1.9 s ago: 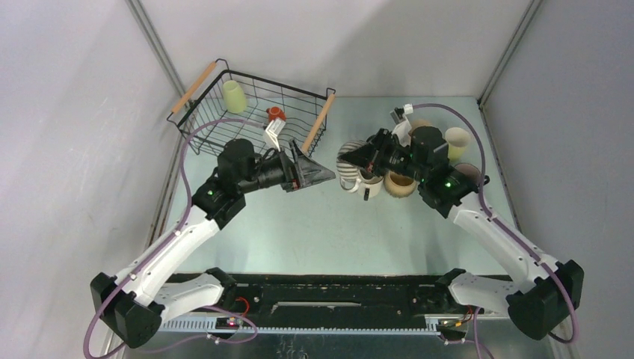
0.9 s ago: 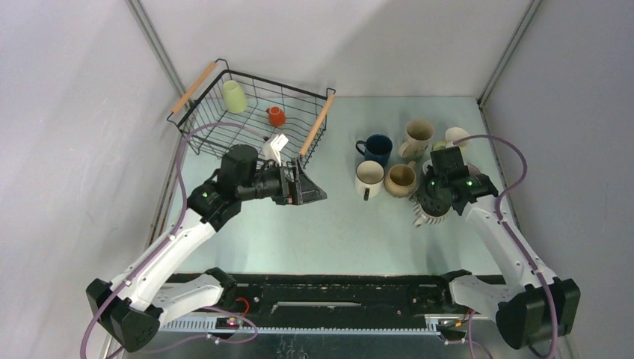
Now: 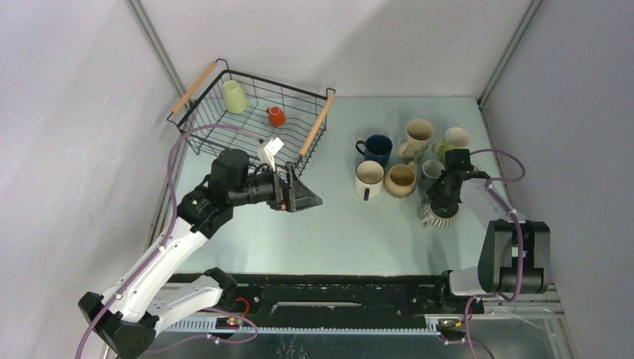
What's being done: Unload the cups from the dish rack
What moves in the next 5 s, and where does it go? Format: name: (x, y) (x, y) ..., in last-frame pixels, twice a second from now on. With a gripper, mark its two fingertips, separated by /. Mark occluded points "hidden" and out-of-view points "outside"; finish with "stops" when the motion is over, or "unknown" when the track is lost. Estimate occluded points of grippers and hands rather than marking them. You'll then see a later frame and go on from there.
robot's left gripper: (304, 197)/(321, 200) (303, 198)/(320, 201) (302, 201)/(319, 204) (301, 203)/(318, 206) (299, 186)/(321, 185) (258, 129)/(286, 119) (235, 103)/(261, 92) (224, 98)/(247, 86) (223, 99)/(244, 87) stops
robot's right gripper: (426, 203)/(427, 204) (425, 205)/(426, 206) (423, 202)/(428, 207) (419, 196)/(436, 211) (420, 195)/(442, 214) (404, 181)/(428, 195) (384, 184)/(409, 194) (381, 181)/(407, 191) (377, 183)/(403, 191) (375, 182)/(402, 189) (373, 178)/(399, 184)

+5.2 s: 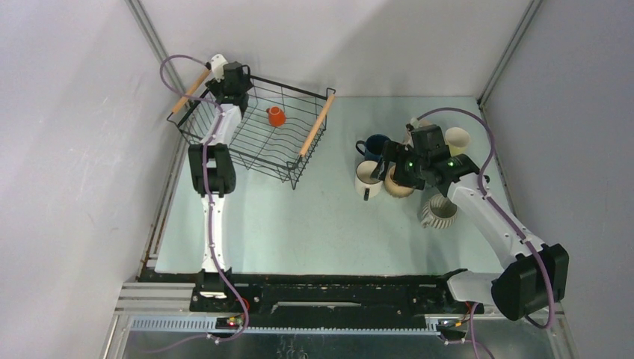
robot's left gripper: (222, 94)/(239, 82) (227, 88)/(231, 85) (231, 89)/(233, 86) (224, 88)/(238, 76) (225, 97)/(239, 83) (229, 101)/(242, 86) (230, 101)/(242, 86) (234, 96)/(237, 93) (230, 103)/(239, 94) (224, 99)/(240, 84) (227, 110)/(243, 96)

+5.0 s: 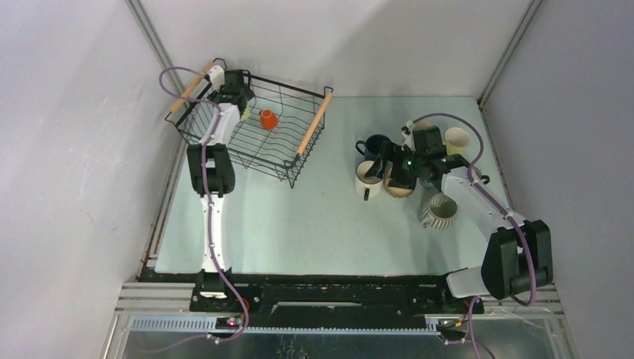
light green mug: (238, 105) (241, 108) (245, 110) (248, 117) (256, 130) (261, 138) stops
robot's left gripper: (228, 110)/(243, 96) (231, 111)/(246, 98) (234, 112)/(250, 98) (234, 115)/(251, 101) (246, 133)/(263, 121) (248, 138)/(266, 126) (245, 136)/(264, 126) (242, 131)/(263, 120) (242, 132)/(264, 123) (244, 134)/(266, 128) (246, 133)/(267, 129)
robot's right gripper: (366, 176)/(388, 183) (366, 176)/(387, 183) (367, 173)/(388, 180) (357, 175)/(379, 180) (353, 177)/(375, 181) stops

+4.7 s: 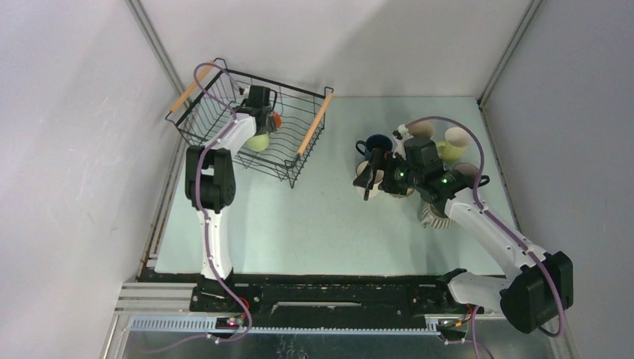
light green mug: (258, 137) (259, 135) (260, 126) (268, 114) (281, 117) (295, 129) (309, 141) (315, 145) (326, 149) (367, 175) (399, 201)
robot's left gripper: (246, 135)/(266, 130) (247, 132)/(268, 128) (247, 123)/(268, 115) (255, 114)/(276, 102) (271, 123)/(286, 107) (297, 142)/(307, 123) (311, 149)/(318, 129) (315, 147)/(318, 126) (310, 155)/(318, 136) (291, 163)/(306, 149) (284, 167)/(302, 158)
robot's right gripper: (355, 182)/(377, 186) (356, 180)/(378, 184) (350, 175)/(371, 178) (339, 161)/(358, 164) (323, 150)/(339, 153) (307, 146)/(321, 149) (307, 143)/(316, 145) (311, 144)/(311, 144) (322, 151)/(322, 151) (357, 175)/(357, 175) (390, 203)/(390, 203)

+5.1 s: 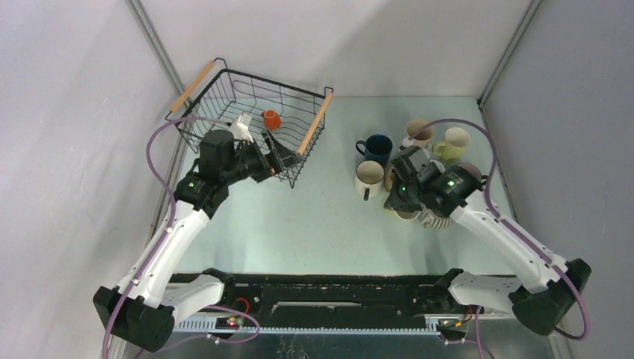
robot's left gripper: (283, 167)/(301, 158) (281, 167)/(300, 158) (281, 167)/(300, 158) (281, 168)/(300, 159) (281, 168)/(301, 159) (273, 157)/(296, 148) (259, 122)/(287, 112) (255, 110)/(279, 100) (254, 117)/(276, 108) (261, 116)/(279, 107) (265, 117)/(276, 109)
robot's right gripper: (390, 206)/(390, 206) (393, 215)/(393, 215) (396, 217)/(396, 217) (393, 217)/(397, 218) (387, 216)/(398, 217) (382, 206)/(406, 209) (380, 194)/(409, 196) (376, 192)/(403, 194) (374, 190)/(401, 191) (374, 188)/(401, 187) (371, 186)/(398, 185)

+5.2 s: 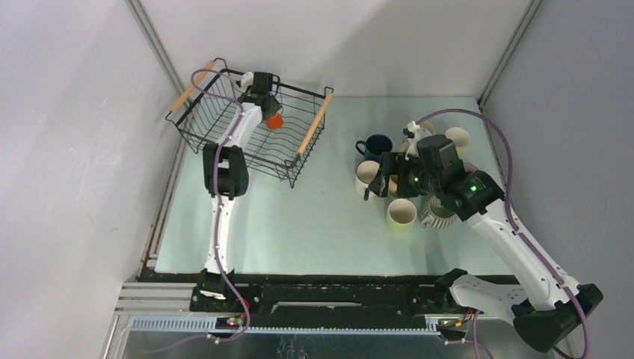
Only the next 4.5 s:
small orange cup: (274, 119) (268, 131) (266, 131) (266, 131) (266, 131) (265, 128) (265, 124) (268, 121) (273, 124) (281, 130)
robot's left gripper: (266, 117)/(275, 110) (261, 126)/(269, 120) (257, 131)/(273, 122) (256, 132)/(271, 123) (259, 132)/(271, 124) (257, 134)/(269, 126) (258, 125)/(269, 115) (261, 123)/(271, 112) (267, 127)/(276, 115) (276, 132)/(285, 119)
robot's right gripper: (371, 186)/(398, 185) (368, 186)/(394, 185) (368, 188)/(394, 187) (367, 190)/(393, 189) (367, 190)/(392, 189) (364, 191)/(389, 190) (358, 186)/(381, 186) (343, 174)/(363, 174) (328, 158)/(346, 160) (307, 152)/(321, 155)

